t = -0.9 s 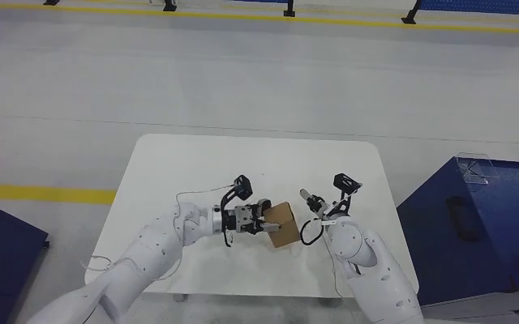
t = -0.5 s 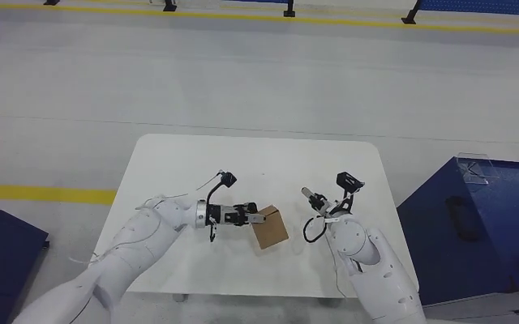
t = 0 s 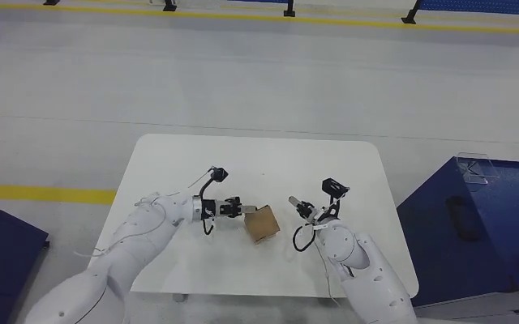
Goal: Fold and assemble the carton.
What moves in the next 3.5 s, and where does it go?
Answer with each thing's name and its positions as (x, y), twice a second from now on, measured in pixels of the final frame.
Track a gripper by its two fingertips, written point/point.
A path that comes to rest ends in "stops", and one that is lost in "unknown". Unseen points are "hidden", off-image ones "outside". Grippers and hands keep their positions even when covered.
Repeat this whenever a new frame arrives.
robot's left gripper: (243, 206)/(256, 209) (251, 173)/(270, 197) (276, 197)/(276, 197) (277, 209)/(277, 210) (274, 213)/(274, 214) (271, 211)/(271, 212) (274, 210)/(274, 211) (275, 208)/(276, 208)
robot's right gripper: (288, 198)/(319, 214) (280, 200)/(309, 218) (295, 189)/(320, 211) stops

